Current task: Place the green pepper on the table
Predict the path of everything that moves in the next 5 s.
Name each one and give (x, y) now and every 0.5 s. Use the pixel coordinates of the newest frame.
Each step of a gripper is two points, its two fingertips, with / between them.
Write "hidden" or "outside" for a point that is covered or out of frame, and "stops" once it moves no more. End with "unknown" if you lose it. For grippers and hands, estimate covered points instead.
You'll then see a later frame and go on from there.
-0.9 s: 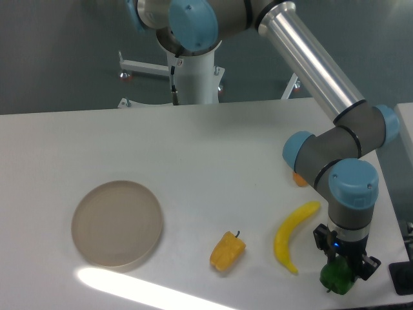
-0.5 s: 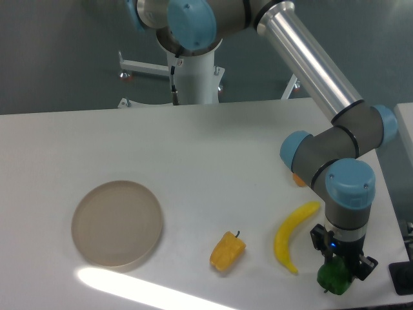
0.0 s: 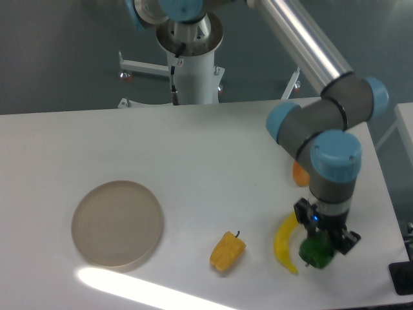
green pepper: (318, 251) (273, 201) (247, 197) (220, 193) (207, 192) (205, 194) (207, 195) (210, 195) stops
gripper: (331, 253)/(317, 243) (287, 203)/(276, 193) (240, 179)/(229, 171) (220, 189)/(209, 182) (216, 193)/(207, 185) (215, 195)/(207, 186) (219, 198)/(205, 183) (226, 200)/(204, 178) (247, 198)/(221, 177) (277, 203)/(247, 183) (290, 217)/(259, 196)

